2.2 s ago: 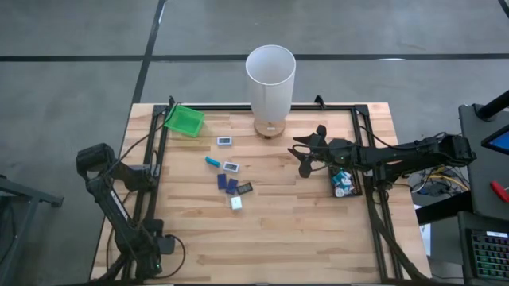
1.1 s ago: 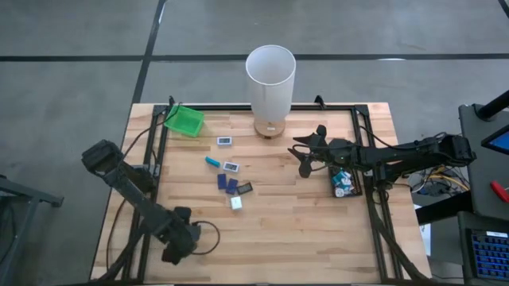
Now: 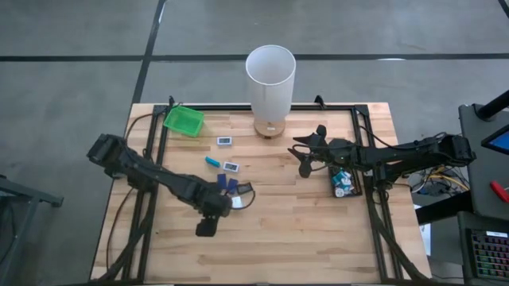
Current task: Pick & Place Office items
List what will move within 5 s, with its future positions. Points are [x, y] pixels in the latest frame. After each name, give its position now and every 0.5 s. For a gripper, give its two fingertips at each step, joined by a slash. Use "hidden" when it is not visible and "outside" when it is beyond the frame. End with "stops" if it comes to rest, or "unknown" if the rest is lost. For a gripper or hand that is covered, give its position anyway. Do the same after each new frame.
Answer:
green thread spool: hidden [238, 202] [244, 189] [249, 178] [259, 176] [270, 174] [276, 171] [275, 162] [270, 153] [269, 154] [265, 155]
robot's left gripper: [219, 208]/[216, 221] [237, 191]/[237, 204] [244, 177]/[246, 189] [247, 169]/[250, 181] [251, 167]/[255, 178] [268, 167]/[270, 179] [278, 164]/[277, 178] [272, 151]/[274, 164] [267, 146]/[270, 159] [271, 146]/[270, 159] [266, 150]/[264, 163]

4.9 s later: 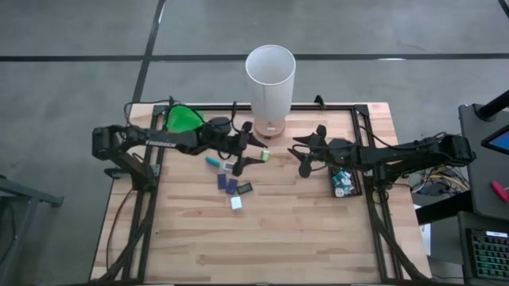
robot's right gripper: [288, 149]/[293, 139] [288, 149]/[293, 139] [288, 149]/[293, 139] [288, 148]/[293, 138] [287, 145]/[292, 140] [276, 158]/[279, 152] [270, 157]/[271, 152] [260, 156]/[262, 150] stops

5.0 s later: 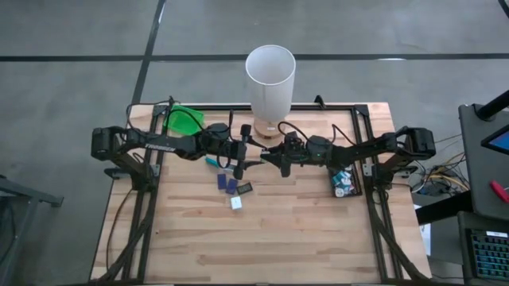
robot's left gripper: [267, 148]/[265, 162] [267, 149]/[265, 162] [266, 150]/[264, 164] [266, 151]/[263, 165] [266, 150]/[264, 164] [267, 147]/[265, 164] [268, 144]/[267, 163] [268, 145]/[266, 165] [258, 146]/[256, 165] [243, 142]/[240, 162] [241, 140]/[238, 161]

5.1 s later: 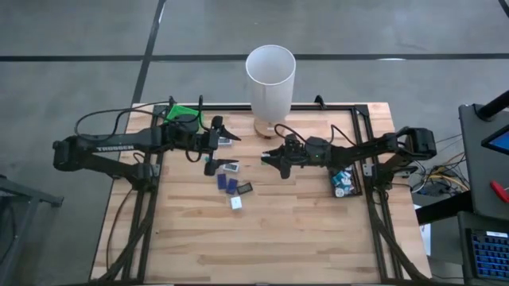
green thread spool: [266, 158] [286, 160] hidden hidden hidden hidden hidden [331, 172] stops
robot's right gripper: [261, 157]/[263, 154] [282, 160]/[286, 156] [325, 161]/[332, 158] [333, 166]/[341, 165] [341, 171]/[348, 169] [333, 170]/[341, 168] [329, 169]/[339, 167] [325, 163]/[337, 160] [308, 147]/[320, 141] [300, 136]/[310, 127] [307, 141]/[312, 129]

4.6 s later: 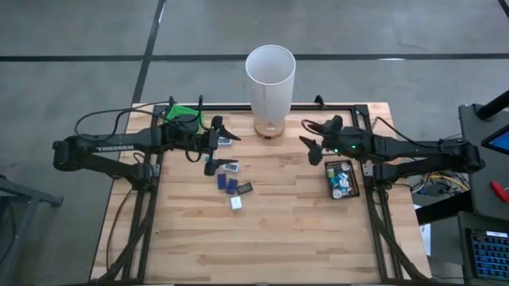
robot's left gripper: [241, 140]/[238, 161] [241, 140]/[238, 161] [241, 140]/[238, 161] [241, 140]/[238, 161] [241, 140]/[238, 161] [241, 140]/[238, 161] [241, 140]/[238, 161] [241, 140]/[238, 161] [239, 143]/[236, 163] [237, 146]/[235, 165] [237, 153]/[234, 172]
robot's right gripper: [300, 137]/[308, 126] [311, 139]/[316, 128] [312, 141]/[317, 130] [309, 143]/[314, 131] [305, 145]/[310, 134] [301, 149]/[306, 138] stops

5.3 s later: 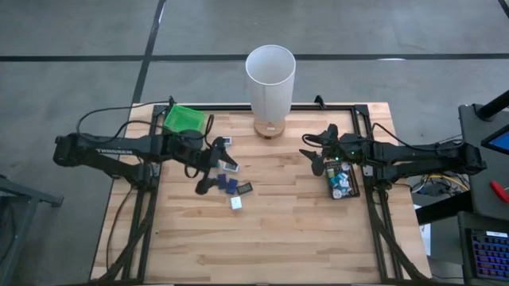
robot's left gripper: [237, 165]/[231, 185] [237, 176]/[229, 196] [238, 168]/[235, 188] [233, 158]/[240, 171] [221, 176]/[236, 179] [229, 194]/[246, 194] [228, 201]/[244, 196] [228, 209]/[244, 204] [229, 207]/[244, 202] stops

